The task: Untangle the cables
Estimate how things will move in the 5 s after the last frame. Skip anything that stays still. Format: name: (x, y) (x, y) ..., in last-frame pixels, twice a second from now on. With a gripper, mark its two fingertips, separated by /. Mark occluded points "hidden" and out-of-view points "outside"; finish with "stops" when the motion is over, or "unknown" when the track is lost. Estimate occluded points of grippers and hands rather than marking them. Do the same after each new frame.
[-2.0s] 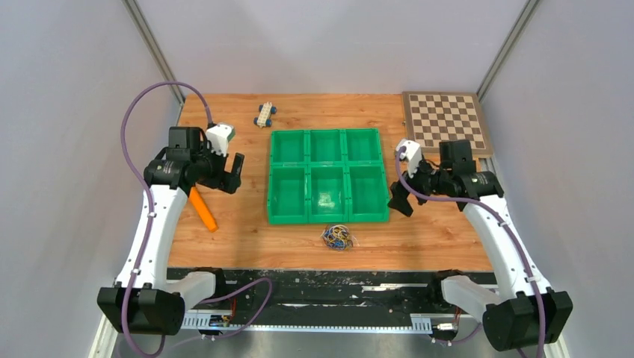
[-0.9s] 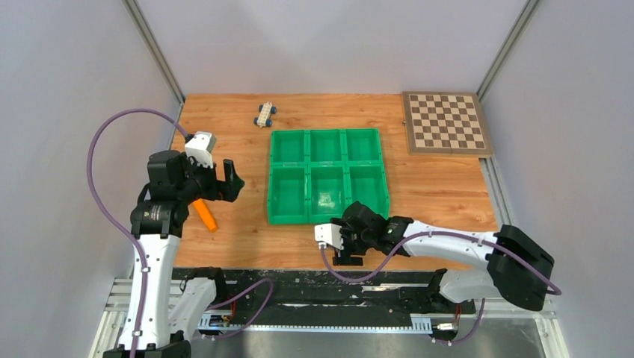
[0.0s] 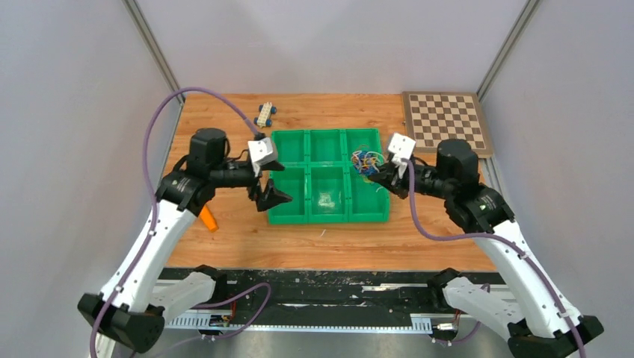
multicoloured cable bundle: (367, 163) (392, 171) (411, 165) (429, 162) (429, 167) (385, 158) (350, 135) (397, 157) (411, 165) (411, 170) (411, 173)
thin red cable: (367, 163) (392, 169) (409, 163) (417, 161) (408, 160) (379, 148) (355, 126) (394, 135) (401, 140) (399, 146) (398, 149)
robot's left gripper: (285, 170)/(292, 197) (376, 151)/(375, 176) (406, 170)/(406, 171) (402, 162)/(402, 162) (377, 152)/(377, 152) (342, 111)/(342, 111) (355, 108)/(355, 108) (393, 126)/(393, 126) (379, 106)/(381, 113) (369, 121)/(372, 139) (384, 128)/(384, 153)
robot's right gripper: (368, 175)/(369, 173) (396, 179)/(397, 178) (410, 176)/(411, 174) (451, 162)/(451, 162) (471, 172)/(472, 172) (499, 197)/(500, 197) (449, 158)/(470, 147) (389, 155)/(401, 134) (400, 151)/(401, 150) (397, 158)/(398, 157) (397, 162)/(398, 161)

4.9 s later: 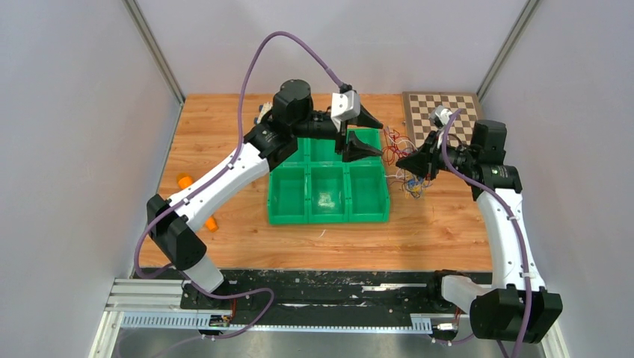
multicoloured cable bundle: (411, 173) (412, 176) (414, 180) (421, 179) (444, 190) (454, 196) (457, 201) (455, 199) (436, 178) (424, 170) (420, 172)
thin red cable: (398, 148) (398, 151) (400, 153) (401, 148) (392, 120) (367, 98) (324, 92) (302, 102) (358, 157) (381, 202) (381, 202)
robot's left gripper: (383, 128)/(383, 152) (370, 144)/(374, 166) (386, 143)/(394, 157) (382, 137)/(382, 137) (339, 60)/(339, 60) outside outside outside (300, 96)/(300, 96) (370, 149)/(370, 173) (399, 145)/(401, 160)
robot's right gripper: (397, 162)/(398, 161) (397, 165)/(398, 164) (397, 166)/(398, 164) (410, 166)/(413, 164) (441, 177)/(443, 175) (451, 187)/(456, 185) (453, 193)/(457, 191) (455, 192)/(456, 192) (435, 165)/(436, 164) (422, 161)/(423, 160) (421, 163)/(422, 161)

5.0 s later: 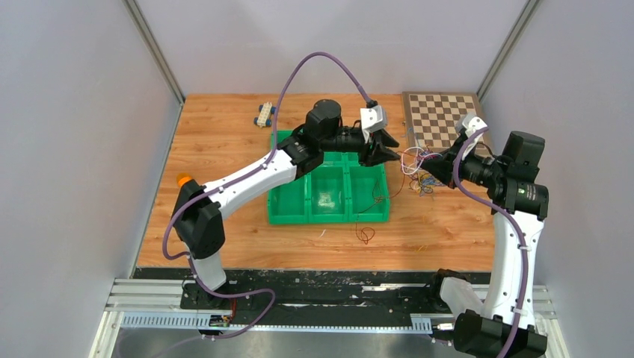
multicoloured cable bundle: (420, 172) (436, 185) (430, 180) (432, 181) (433, 182) (430, 182) (421, 189) (421, 191) (414, 191) (408, 190) (404, 189)
thin red cable: (381, 202) (375, 203) (379, 200) (379, 200) (378, 200) (375, 200) (374, 202) (374, 195) stops
robot's left gripper: (399, 147)/(401, 157) (365, 105)/(365, 105) (350, 105)/(357, 131) (376, 161)/(383, 182) (364, 142)/(373, 162) (358, 142)/(366, 164) (389, 149)/(394, 171) (390, 162)/(390, 162) (379, 155)/(379, 155) (375, 156)/(375, 156) (374, 158)/(374, 158)
robot's right gripper: (421, 163)/(422, 161) (432, 176)/(435, 174) (433, 171)/(434, 169) (418, 178)/(431, 166) (404, 186)/(411, 175) (410, 157)/(410, 157) (403, 155)/(403, 154) (401, 177)/(416, 157) (405, 191)/(420, 181) (410, 189)/(426, 178) (412, 185)/(428, 177)

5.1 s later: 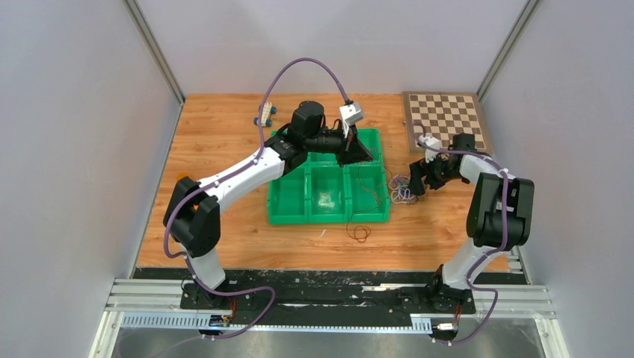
multicoloured cable bundle: (402, 189) (423, 180) (435, 181) (435, 186) (434, 188) (433, 191) stops
thin red cable: (369, 195) (349, 177) (315, 177) (315, 225) (317, 248) (319, 254) (319, 246) (298, 213) (304, 212) (304, 212) (294, 198)
robot's left gripper: (373, 159)/(373, 159) (356, 111)/(356, 111) (320, 106)/(320, 106) (297, 203)/(297, 203) (312, 226)/(306, 252) (320, 235)/(308, 259) (312, 243)/(312, 243) (304, 158)/(304, 158) (292, 201)/(293, 210) (296, 200)/(304, 215) (285, 166)/(285, 166)
robot's right gripper: (408, 191)/(424, 182) (436, 183)/(437, 182) (445, 185)/(446, 184) (442, 191)/(443, 191) (441, 193)/(442, 193) (440, 196)/(441, 196) stops

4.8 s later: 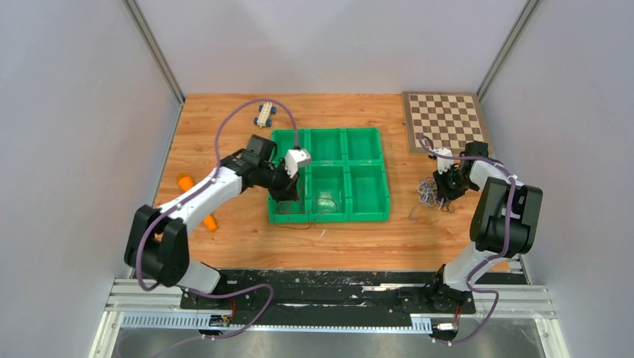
thin red cable: (296, 209) (288, 177) (278, 142) (274, 155) (276, 150) (256, 103) (252, 130) (250, 150) (262, 131) (275, 135) (290, 159)
robot's left gripper: (298, 198)/(298, 198) (272, 119)/(272, 119) (250, 74)/(250, 74) (269, 120)/(269, 120) (285, 128)/(285, 128) outside outside outside outside (262, 68)/(262, 68) (288, 124)/(288, 124)

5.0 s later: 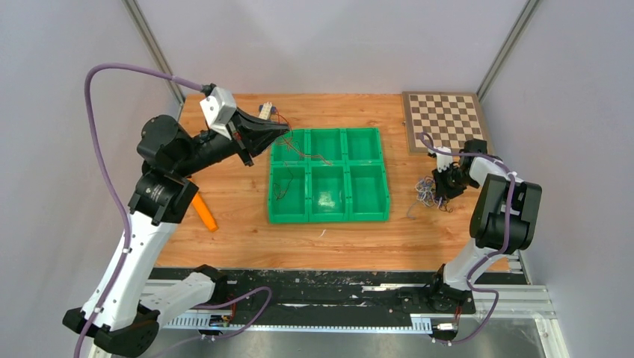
thin red cable: (291, 160) (280, 182) (287, 181) (291, 187) (291, 199) (290, 202) (290, 204) (289, 203) (288, 201) stops
robot's left gripper: (288, 125)/(288, 125) (263, 151)/(263, 151) (277, 144)/(277, 144) (289, 145)/(289, 145) (284, 179)/(284, 179) (285, 179)/(292, 181) (285, 188)/(289, 207) (299, 225)/(295, 237) (295, 223)/(295, 223) (294, 191)/(294, 191) (285, 147)/(294, 173)

